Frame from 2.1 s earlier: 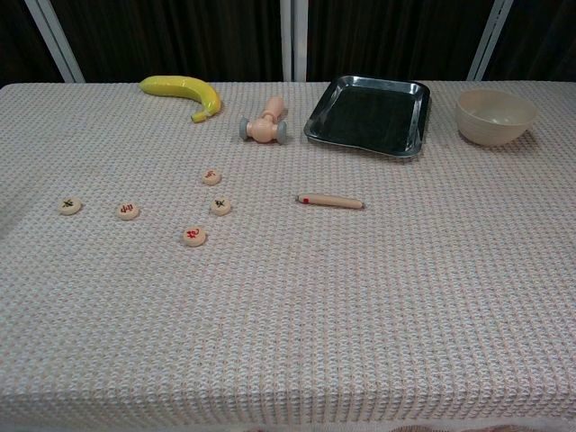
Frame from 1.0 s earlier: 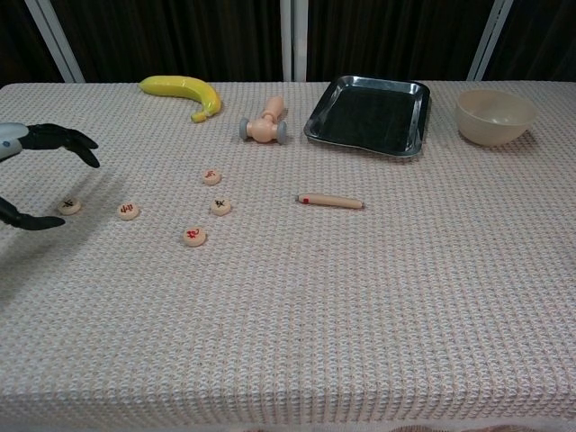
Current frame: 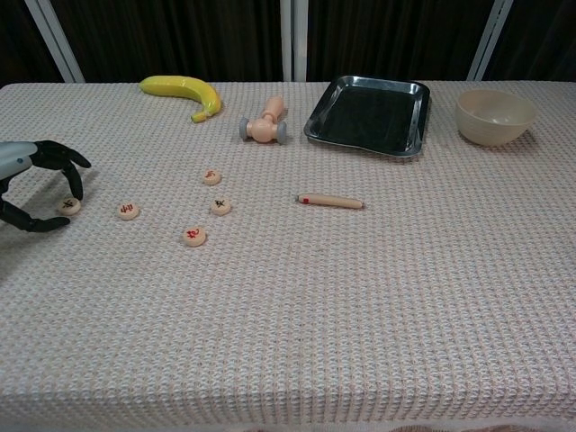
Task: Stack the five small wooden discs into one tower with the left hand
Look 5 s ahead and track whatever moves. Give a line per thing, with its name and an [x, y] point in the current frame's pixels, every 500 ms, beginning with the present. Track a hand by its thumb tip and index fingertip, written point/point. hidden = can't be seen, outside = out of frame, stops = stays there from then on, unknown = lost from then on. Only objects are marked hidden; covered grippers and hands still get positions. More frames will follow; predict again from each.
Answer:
wooden disc with black character: [69, 206] [75, 206] [101, 201] [119, 205] [120, 207] [119, 207] [119, 207] [119, 207] [119, 207] [125, 206] [127, 205]
five-fingered robot hand: [69, 220]/[79, 199] [78, 216]/[83, 197] [102, 213]/[110, 193] [120, 217]/[127, 197] [120, 217]/[131, 196] [98, 211]/[110, 190] [83, 211]/[95, 194] [84, 217]/[96, 206] [87, 220]/[101, 210] [95, 220]/[109, 211] [109, 213]/[131, 177]

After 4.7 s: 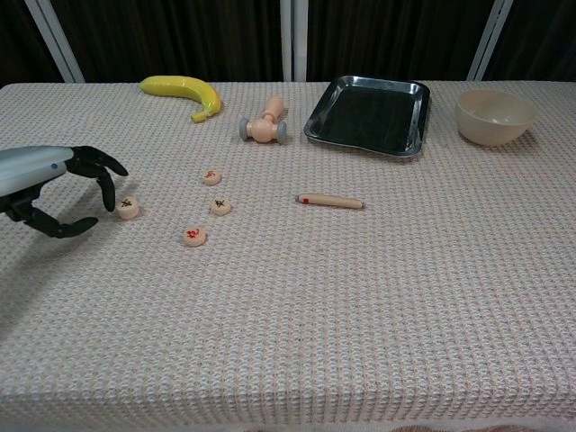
wooden disc with black character: [220, 206] [220, 206] [220, 206] [220, 206] [220, 203] [219, 204] [174, 190] [135, 181] [122, 193] [125, 198] [127, 200]
five-fingered robot hand: [97, 220]/[111, 211] [116, 208]/[144, 155] [205, 220]/[236, 170] [228, 219]/[248, 184] [219, 213]/[229, 196] [217, 212]/[227, 197] [172, 198]/[182, 182] [132, 189]/[143, 173] [119, 203]/[130, 185] [121, 208]/[133, 190] [122, 210]/[135, 192]

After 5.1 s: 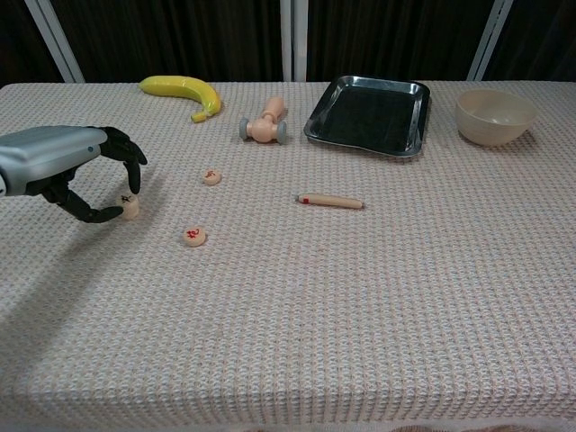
wooden disc with red character: [194, 237] [194, 237] [194, 237] [194, 237] [192, 241] [187, 245] [181, 236] [147, 208] [127, 194] stops
five-fingered robot hand: [122, 210]/[135, 193] [121, 209]/[142, 183] [157, 244]/[183, 212] [175, 257]/[199, 225] [180, 255]/[198, 230] [182, 255]/[196, 236] [177, 246]/[188, 226] [143, 218]/[154, 198] [123, 204]/[133, 185] [121, 208]/[131, 189] [120, 204]/[140, 178]

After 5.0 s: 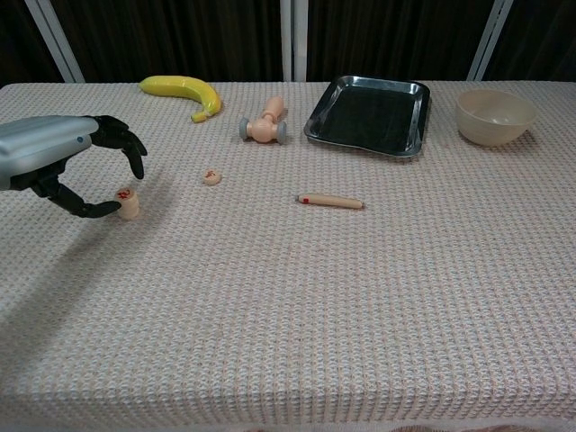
five-fingered robot hand: [120, 204]/[140, 178] [143, 217]/[162, 162] [160, 218]/[177, 150] [154, 211]/[170, 149] [148, 211]/[166, 151] [148, 212]/[167, 153] [143, 207]/[162, 151] [142, 205]/[162, 151] [142, 206]/[161, 151] [149, 202]/[168, 146] [183, 193]/[202, 136]

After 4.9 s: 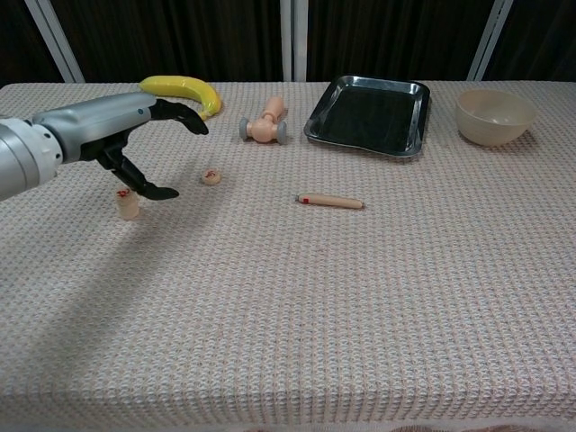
wooden disc with red character: [212, 177] [212, 177] [212, 177] [212, 177] [210, 180] [210, 179] [186, 151] [130, 175] [119, 187] stops
five-fingered robot hand: [178, 193]/[198, 133] [200, 193]/[216, 149] [205, 189]/[215, 156] [206, 190]/[213, 166] [210, 191]/[214, 171] [213, 189]/[215, 171] [190, 162]/[193, 143] [133, 185]/[138, 167] [122, 197]/[126, 179] stops

